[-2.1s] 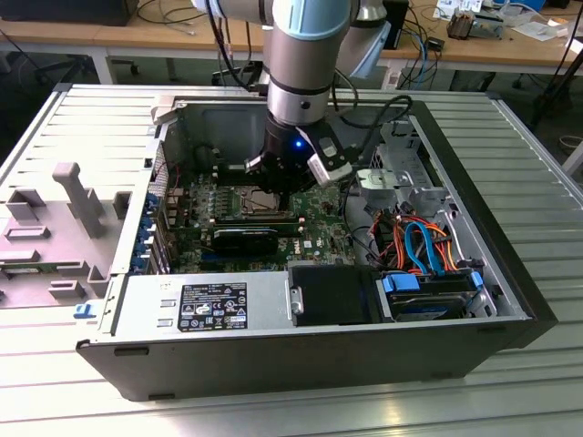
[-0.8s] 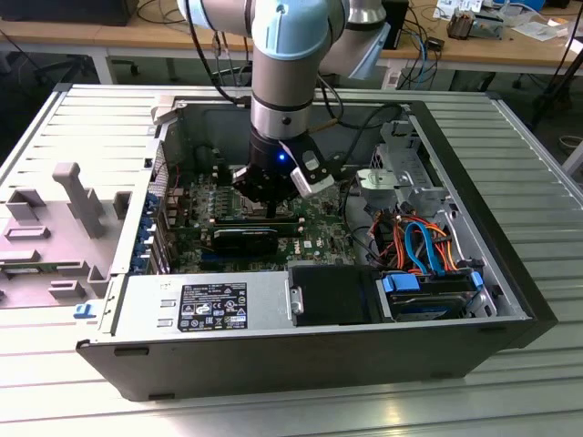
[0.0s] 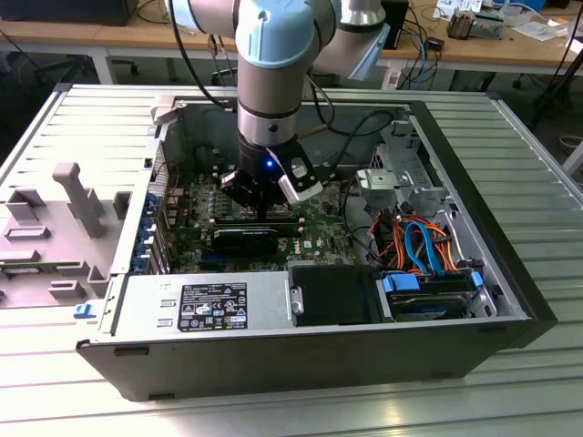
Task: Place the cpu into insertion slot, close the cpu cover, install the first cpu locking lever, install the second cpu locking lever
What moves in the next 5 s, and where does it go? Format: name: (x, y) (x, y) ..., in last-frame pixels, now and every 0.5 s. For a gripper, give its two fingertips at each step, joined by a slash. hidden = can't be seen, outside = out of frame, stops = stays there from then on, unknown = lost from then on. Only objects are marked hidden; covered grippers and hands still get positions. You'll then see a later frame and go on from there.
gripper: (261, 217)/(261, 218) (255, 217)/(254, 217) (245, 215)/(245, 215) (238, 213)/(237, 213) (235, 213)/(235, 213) (235, 214)/(235, 214) (235, 214)/(235, 214) (235, 209)/(234, 209) (238, 210)/(238, 210) stops

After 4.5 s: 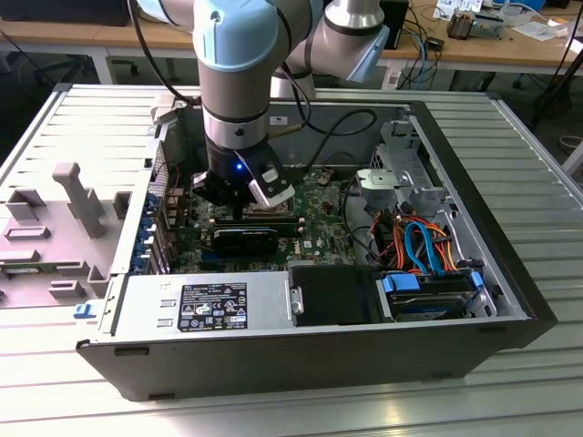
gripper: (238, 215)/(238, 215) (238, 214)/(238, 214) (238, 209)/(238, 209) (238, 205)/(238, 205) (241, 198)/(240, 198) (248, 199)/(248, 200) (248, 203)/(248, 203) (247, 207)/(247, 207) (241, 212)/(241, 213) (241, 217)/(240, 217) (239, 220)/(238, 220)

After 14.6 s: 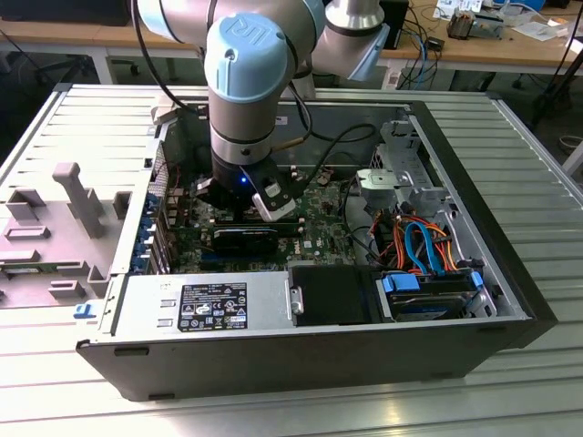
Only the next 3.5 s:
gripper: (239, 216)/(238, 216) (239, 216)/(239, 216) (239, 216)/(238, 216) (240, 212)/(240, 212) (252, 215)/(252, 215) (260, 211)/(260, 211) (262, 199)/(262, 199) (264, 202)/(263, 202)

